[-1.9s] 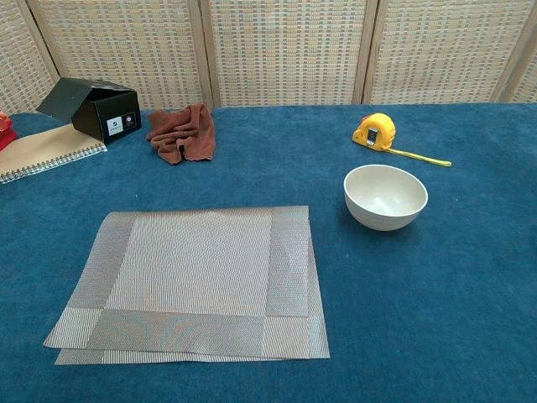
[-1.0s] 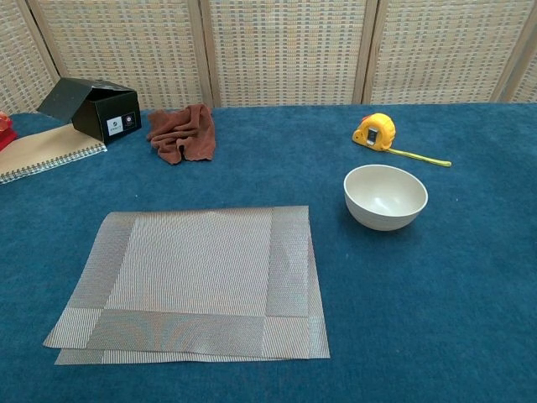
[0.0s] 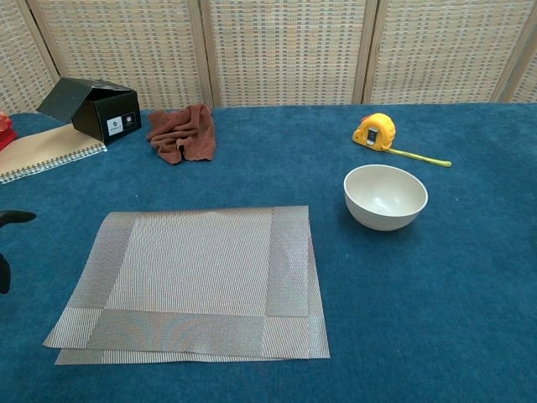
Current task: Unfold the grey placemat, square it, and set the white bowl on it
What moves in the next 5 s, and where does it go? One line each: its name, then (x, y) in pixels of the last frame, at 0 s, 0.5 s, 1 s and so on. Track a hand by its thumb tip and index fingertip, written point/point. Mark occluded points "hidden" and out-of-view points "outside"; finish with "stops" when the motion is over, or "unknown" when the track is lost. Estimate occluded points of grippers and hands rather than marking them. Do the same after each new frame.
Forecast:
left robot hand: (0, 323)/(3, 291) (17, 340)/(37, 312) (35, 342)/(52, 319) (33, 343)/(50, 320) (36, 344)/(53, 321) (42, 344)/(64, 319) (49, 342)/(74, 318) (64, 335)/(83, 320) (65, 333)/(71, 329) (66, 330)/(71, 327) (76, 277)/(82, 274)

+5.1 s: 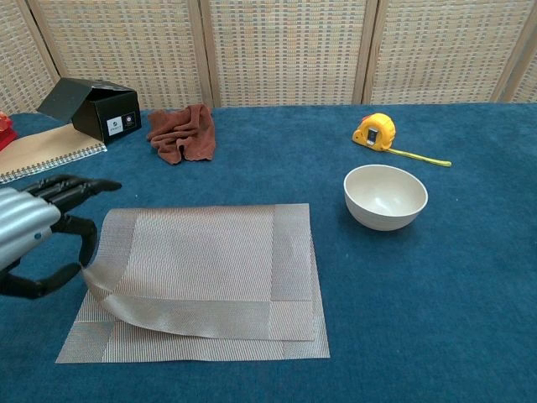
grey placemat: (200, 285) (196, 277) (198, 269) (198, 251) (203, 235) (207, 243) (207, 248) stops
left robot hand: (78, 267)/(84, 264) (96, 170)/(101, 165) (135, 128)/(139, 123) (140, 111)/(146, 106) (135, 110)/(146, 93) (119, 109)/(140, 71) (67, 126)/(88, 67) outside outside outside outside
right robot hand: outside outside outside outside outside outside outside outside outside (517, 278)/(476, 212) (456, 262)/(424, 202)

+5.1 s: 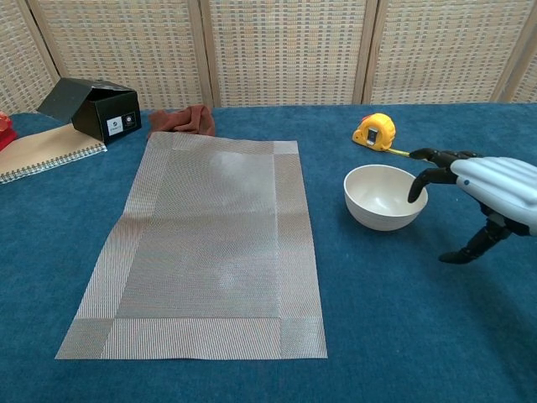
white bowl: (385, 197) (385, 197) (384, 198) (378, 191) (439, 158) (531, 127) (534, 155) (535, 181) (535, 188) stops
right robot hand: (441, 258)/(411, 200) (419, 248)/(392, 192) (393, 229)/(391, 216) (397, 222)/(395, 210) (456, 189)/(454, 175) outside outside outside outside (516, 210)/(494, 146) (413, 294)/(370, 215)

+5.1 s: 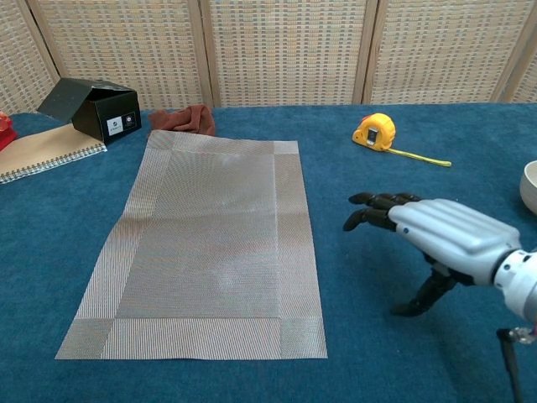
grey placemat: (207, 248) (207, 248) (207, 248) (206, 248) (204, 247) (202, 245) (204, 244) (210, 243) (229, 244) (293, 247) (340, 246)
right robot hand: (393, 311)/(346, 228) (353, 343)/(306, 255) (336, 352)/(296, 264) (321, 352)/(285, 267) (298, 347)/(272, 280) (292, 326)/(287, 292) (298, 320)/(299, 296) (313, 308)/(313, 293) (353, 283)/(352, 268) (437, 238)/(436, 221) (487, 199)/(485, 182)

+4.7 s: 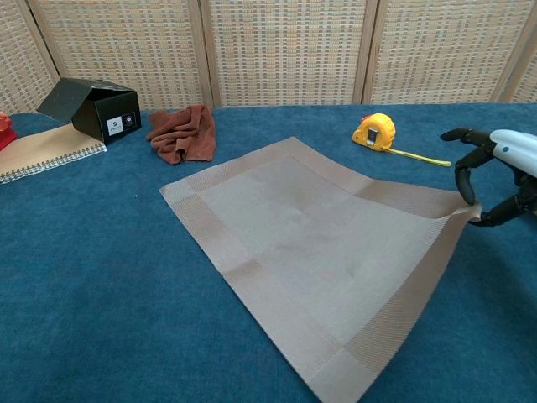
grey placemat: (321, 249) (353, 245) (361, 230) (366, 237) (368, 240) (368, 240) (368, 240) (368, 240) (371, 240) (375, 239) (377, 238)
left robot hand: outside outside outside outside outside (16, 208)/(53, 127) (101, 208)/(139, 135) (168, 218)/(207, 148) (195, 220)/(235, 156) (201, 209)/(229, 171) (206, 206)/(223, 185)
right robot hand: (472, 220)/(471, 202) (498, 186)/(494, 169) (495, 159)/(492, 141) outside outside outside outside outside outside outside outside

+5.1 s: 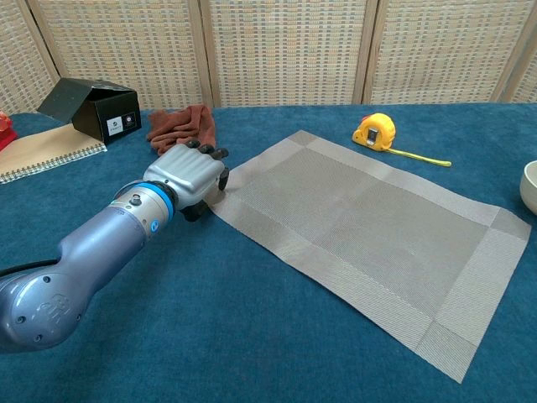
grey placemat: (377, 238) (377, 239) (375, 240) (362, 245) (317, 264) (300, 280) (291, 287) (283, 292) stops
left robot hand: (206, 206)/(222, 188) (207, 204)/(211, 200) (206, 200)/(210, 196) (189, 214)/(193, 210) (137, 269)/(143, 266) (112, 318)/(121, 315) (94, 347)/(124, 322) (57, 342)/(117, 272) (10, 284)/(56, 196) outside outside

